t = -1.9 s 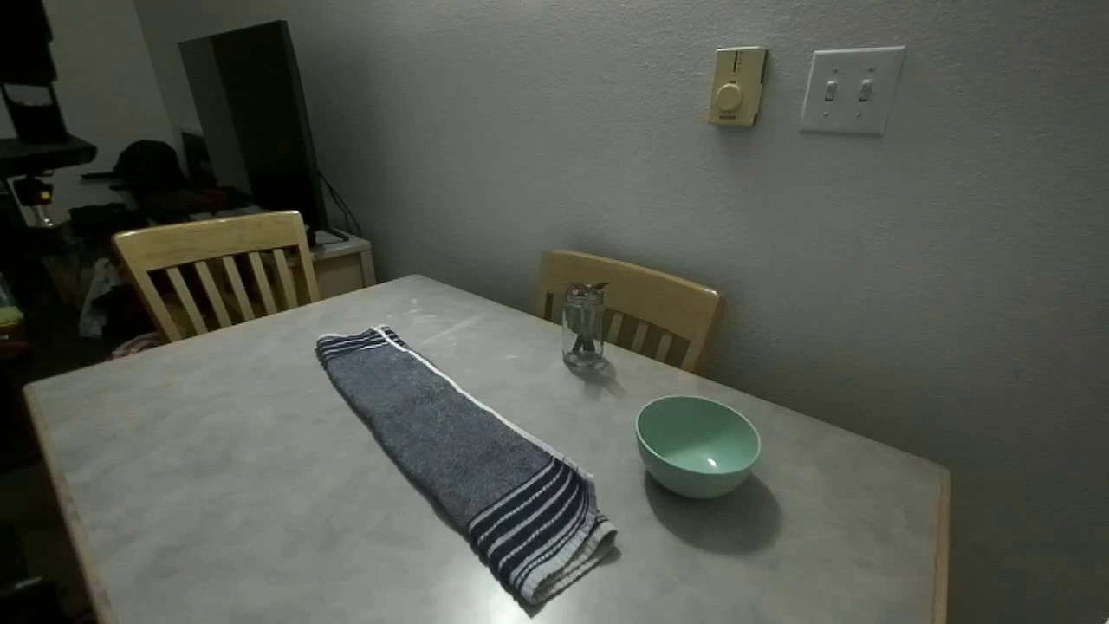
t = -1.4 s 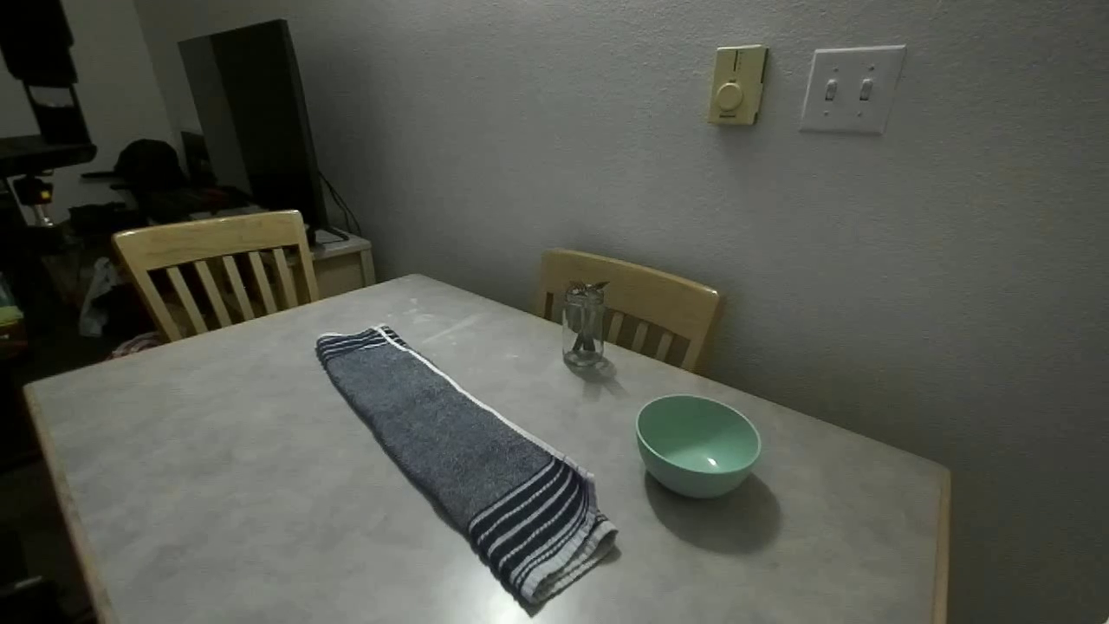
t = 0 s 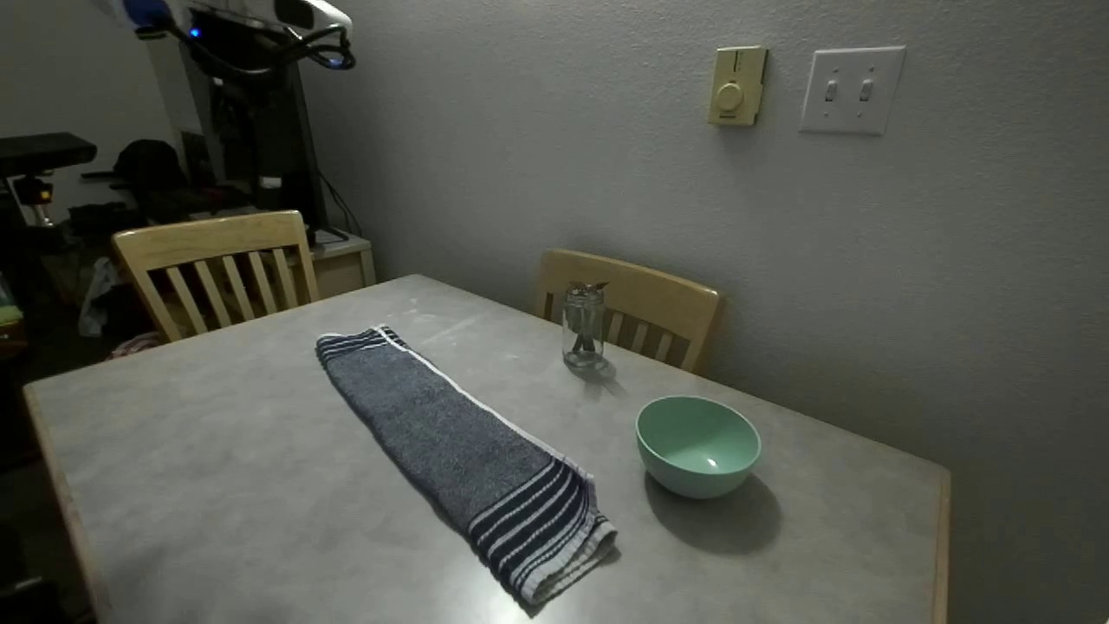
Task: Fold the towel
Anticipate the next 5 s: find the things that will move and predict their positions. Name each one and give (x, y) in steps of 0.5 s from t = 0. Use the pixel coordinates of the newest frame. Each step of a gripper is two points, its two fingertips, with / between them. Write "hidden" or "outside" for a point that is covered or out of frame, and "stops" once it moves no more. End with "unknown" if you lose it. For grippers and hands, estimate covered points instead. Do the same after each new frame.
gripper: (271, 206)/(241, 179) (329, 228)/(296, 204) (335, 234)/(309, 210) (346, 273)/(322, 251) (352, 268)/(334, 250) (350, 275)/(333, 264) (350, 289)/(330, 278) (339, 318)/(313, 308) (324, 314)/(301, 306) (317, 316)/(296, 309) (297, 332)/(278, 330)

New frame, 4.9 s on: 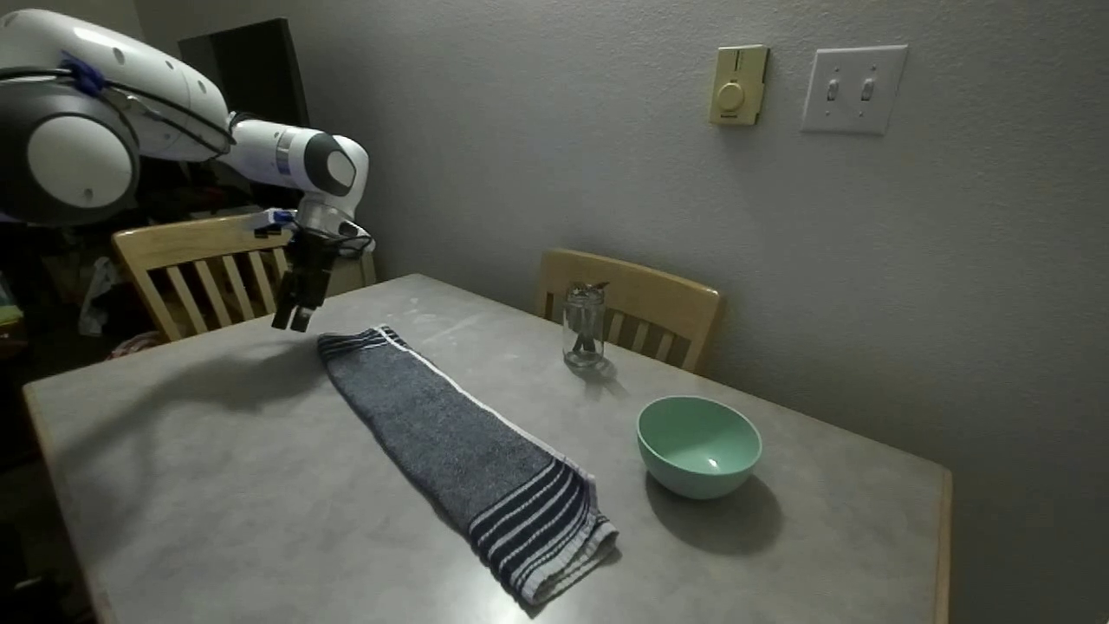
gripper: (299, 330)/(280, 328) (299, 338)/(284, 337) (315, 325)/(302, 323) (347, 322)/(338, 322) (376, 326)/(373, 320) (384, 325)/(378, 319) (374, 334)/(364, 325) (362, 340)/(354, 330) (350, 346)/(343, 336) (350, 347)/(344, 337) (352, 346)/(349, 342)

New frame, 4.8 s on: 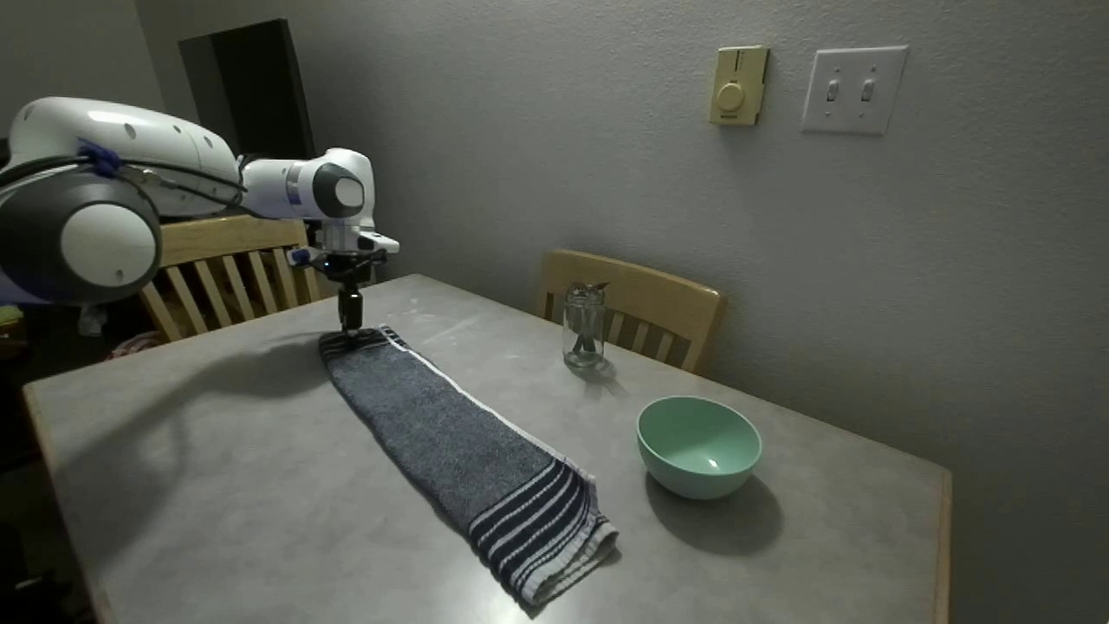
blue striped towel: (466, 458) (466, 458) (465, 454) (462, 447) (458, 434) (445, 401) (449, 383) (455, 370) stops
gripper: (353, 346)/(349, 340) (352, 346)/(351, 344) (357, 340)/(356, 339) (370, 322)/(368, 322) (377, 308)/(374, 307) (383, 265)/(380, 265) (407, 242)/(403, 242) (426, 220)/(423, 220) (432, 224)/(429, 224) stops

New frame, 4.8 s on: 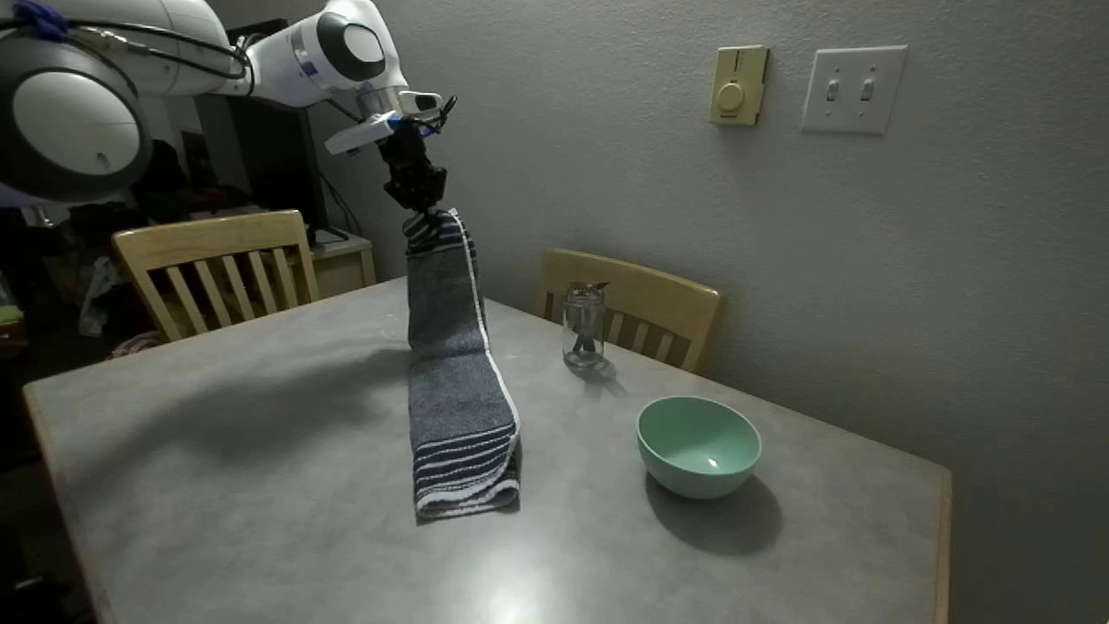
blue striped towel: (457, 371) (454, 371) (452, 364) (451, 358) (454, 350) (450, 349) (447, 349) (445, 352) (437, 361) (425, 363) (414, 365)
gripper: (435, 225)/(431, 226) (425, 231)/(422, 231) (404, 232)/(402, 233) (414, 215)/(412, 216) (428, 204)/(426, 205) (419, 208)/(418, 209) (413, 211)/(412, 212) (412, 217)/(411, 219) (376, 236)/(375, 237) (345, 234)/(345, 235) (344, 229)/(344, 231)

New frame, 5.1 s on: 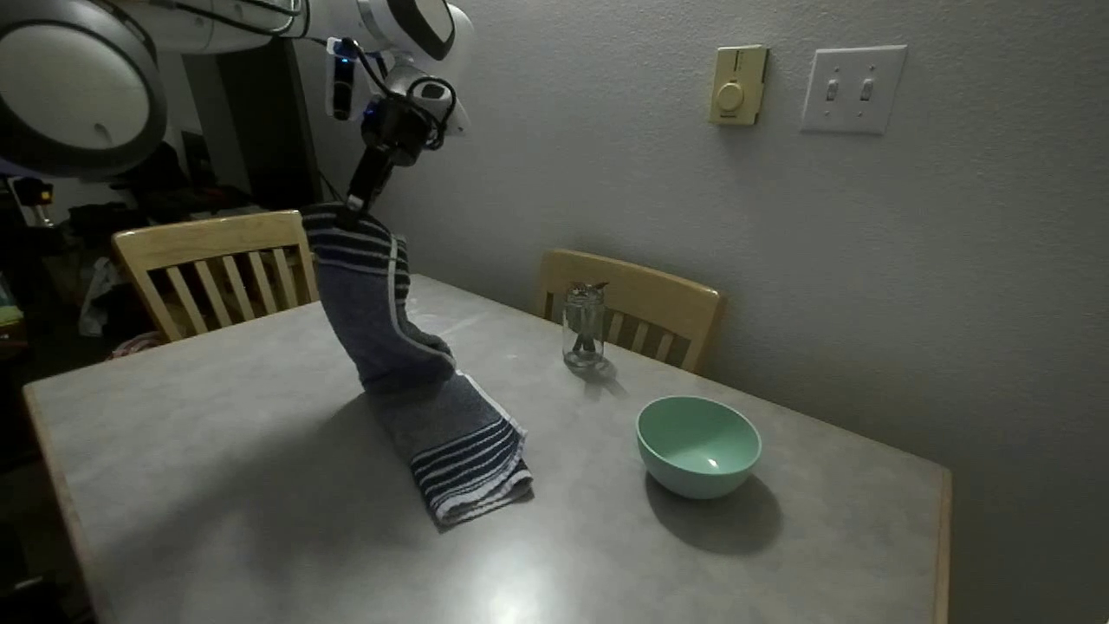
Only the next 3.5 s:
blue striped towel: (411, 366) (420, 373) (430, 380) (440, 387) (450, 388) (455, 444) (456, 456) (456, 463)
gripper: (345, 229)/(344, 231) (359, 230)/(359, 232) (398, 264)/(397, 265) (433, 286)/(432, 286) (463, 293)/(461, 294) (466, 299)/(458, 301) (462, 274)/(447, 279) (360, 162)/(378, 194)

